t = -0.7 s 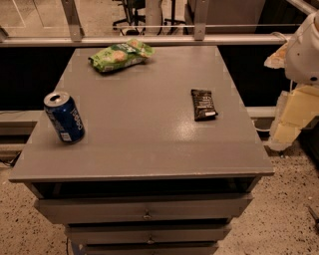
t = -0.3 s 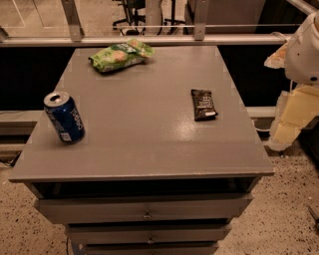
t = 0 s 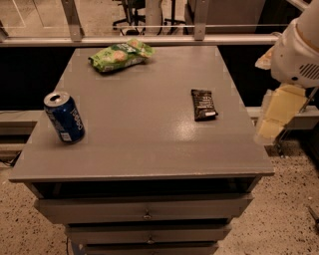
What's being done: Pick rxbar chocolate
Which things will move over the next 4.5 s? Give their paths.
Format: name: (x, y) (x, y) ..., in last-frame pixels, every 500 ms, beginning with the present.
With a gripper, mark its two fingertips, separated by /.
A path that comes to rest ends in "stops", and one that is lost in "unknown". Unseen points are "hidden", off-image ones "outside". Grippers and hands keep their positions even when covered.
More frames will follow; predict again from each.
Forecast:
black RXBAR chocolate bar: (204, 105) (204, 105) (204, 105) (204, 105) (204, 105) (202, 107) (204, 107) (208, 104) (206, 94) (203, 84)
robot gripper: (262, 141)/(258, 65) (225, 132)/(235, 70) (205, 127)/(222, 75) (194, 123)/(213, 79) (183, 119)/(204, 83) (184, 116)/(202, 88) (188, 110)/(201, 91) (194, 103)/(201, 93) (193, 89)/(198, 84) (191, 79)/(195, 73)

